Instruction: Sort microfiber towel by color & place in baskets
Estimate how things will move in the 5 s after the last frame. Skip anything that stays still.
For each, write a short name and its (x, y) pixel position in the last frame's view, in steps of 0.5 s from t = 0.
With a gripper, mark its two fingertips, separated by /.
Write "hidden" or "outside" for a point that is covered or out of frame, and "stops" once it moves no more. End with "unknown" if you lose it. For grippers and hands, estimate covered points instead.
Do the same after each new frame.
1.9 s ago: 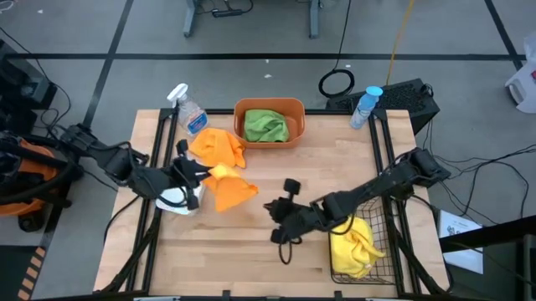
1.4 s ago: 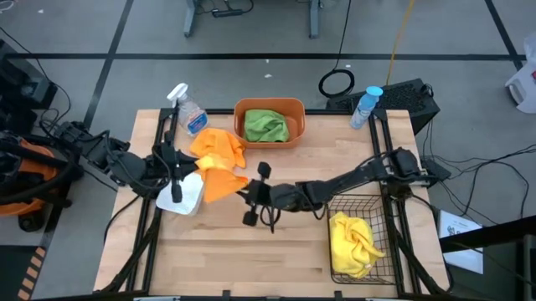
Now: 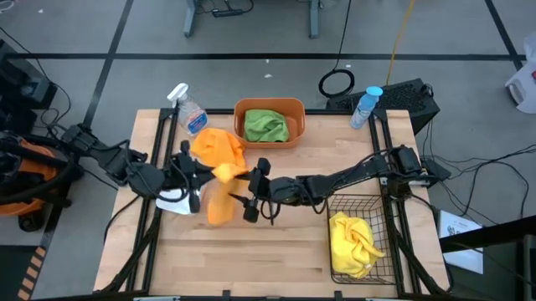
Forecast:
orange microfiber towel: (224, 194) (236, 199) (229, 217) (233, 211) (231, 212) (233, 212) (240, 209) (244, 206) (248, 206) (255, 208) (254, 210)
robot's left gripper: (224, 170)/(224, 171) (227, 179)/(227, 180) (224, 192)/(224, 193) (223, 193)/(223, 194) (221, 198)/(221, 199) (221, 201)/(220, 202) (222, 186)/(222, 187) (235, 194)/(235, 197) (242, 178)/(247, 192) (259, 185)/(263, 200) (260, 197)/(260, 198)
robot's right gripper: (230, 192)/(235, 176) (244, 196)/(248, 181) (244, 202)/(247, 186) (247, 195)/(251, 179) (247, 193)/(251, 177) (240, 190)/(241, 188) (240, 197)/(240, 197) (238, 192)/(238, 192) (242, 190)/(242, 190) (243, 191)/(243, 191) (248, 194)/(248, 190)

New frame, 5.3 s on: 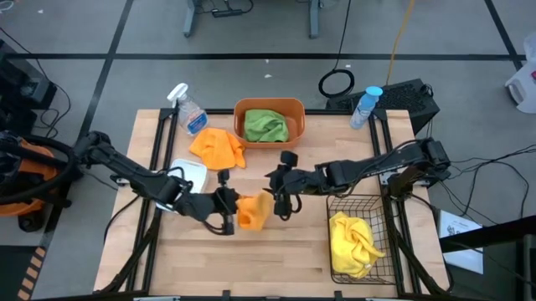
orange microfiber towel: (254, 211) (237, 196) (235, 196) (229, 196) (229, 197) (228, 196) (229, 190) (233, 188) (235, 193) (231, 189) (216, 185)
robot's left gripper: (254, 199)/(254, 200) (237, 184)/(237, 184) (237, 184)/(237, 184) (239, 188)/(239, 188) (237, 195)/(237, 195) (230, 194)/(230, 194) (231, 189)/(231, 189) (227, 176)/(232, 188) (234, 182)/(237, 197) (235, 196)/(235, 197) (211, 188)/(212, 188)
robot's right gripper: (264, 187)/(265, 176) (258, 208)/(261, 190) (246, 208)/(253, 185) (236, 195)/(239, 185) (236, 188)/(236, 187) (231, 189)/(231, 189) (229, 192)/(229, 192) (229, 194)/(229, 194) (230, 197)/(230, 197) (230, 198)/(230, 195) (232, 195)/(234, 185)

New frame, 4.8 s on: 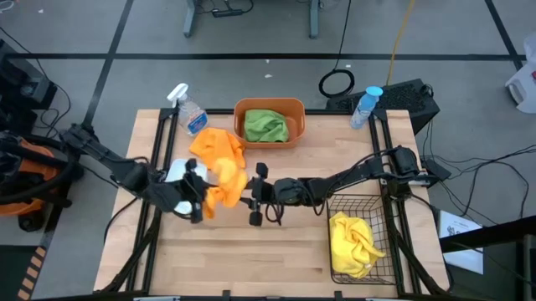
orange microfiber towel: (225, 184) (201, 187) (184, 185) (186, 187) (187, 189) (187, 191) (186, 191) stops
robot's left gripper: (222, 190)/(222, 190) (195, 187)/(195, 187) (178, 184)/(178, 184) (181, 185)/(181, 185) (181, 190)/(182, 191) (171, 189)/(175, 198) (163, 191)/(168, 203) (150, 205)/(153, 219) (173, 200)/(176, 211) (187, 188)/(188, 188) (185, 181)/(186, 184)

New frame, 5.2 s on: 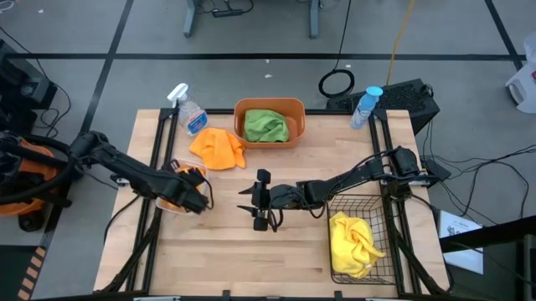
robot's left gripper: (185, 179)/(188, 185) (176, 184)/(181, 197) (179, 189)/(180, 191) (186, 191)/(186, 192) (179, 186)/(179, 187) (182, 183)/(183, 187) (178, 179)/(180, 183) (185, 188)/(185, 188) (192, 190)/(192, 190) (197, 174)/(198, 175) (208, 144)/(212, 147)
robot's right gripper: (237, 204)/(239, 193) (240, 205)/(241, 194) (240, 205)/(241, 194) (243, 208)/(244, 196) (247, 213)/(247, 202) (249, 215)/(249, 204) (250, 215)/(249, 204) (250, 215)/(249, 203) (250, 215)/(249, 203) (250, 215)/(249, 203) (257, 218)/(256, 207)

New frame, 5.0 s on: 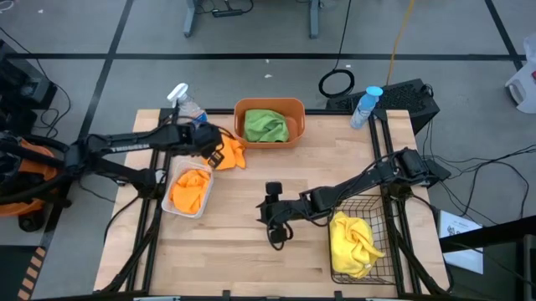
orange microfiber towel: (218, 149) (218, 149) (220, 149) (221, 149) (222, 151) (224, 153) (225, 159) (225, 165) (231, 175) (229, 180) (231, 191)
robot's left gripper: (208, 144)/(212, 147) (209, 146)/(214, 150) (211, 150)/(218, 156) (215, 152)/(222, 158) (219, 155)/(220, 156) (215, 146)/(215, 146) (200, 132)/(200, 132) (209, 147)/(209, 147) (223, 165)/(223, 165) (223, 167)/(223, 167) (221, 178)/(221, 178)
robot's right gripper: (257, 218)/(256, 207) (261, 219)/(260, 208) (261, 219)/(260, 208) (255, 219)/(255, 207) (255, 219)/(255, 207) (250, 220)/(250, 209) (249, 217)/(250, 206) (255, 196)/(257, 185) (252, 184)/(258, 174) (255, 197)/(262, 185) (256, 197)/(266, 178)

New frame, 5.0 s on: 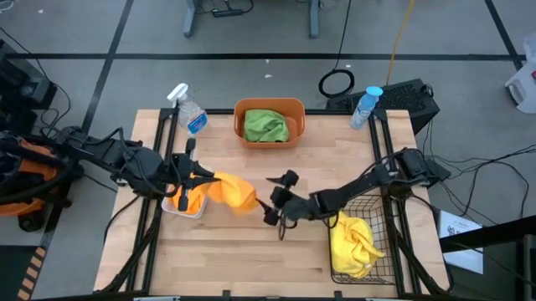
orange microfiber towel: (231, 191) (234, 192) (239, 196) (249, 206) (249, 210) (252, 213) (256, 217) (257, 217) (258, 219) (262, 223) (265, 224)
robot's left gripper: (221, 178)/(221, 178) (228, 180)/(228, 180) (234, 181)/(234, 181) (242, 204)/(242, 204) (247, 221)/(247, 222) (249, 222)/(249, 223) (253, 215)/(253, 216) (255, 220)/(255, 221) (245, 220)/(246, 225) (250, 210)/(253, 228) (254, 216)/(255, 235)
robot's right gripper: (256, 197)/(266, 178) (246, 206)/(248, 193) (246, 207)/(246, 206) (246, 211)/(246, 210) (247, 208)/(247, 206) (251, 219)/(253, 207) (252, 231)/(254, 209) (250, 228)/(252, 210) (253, 220)/(253, 219) (255, 228)/(255, 227) (257, 227)/(257, 227)

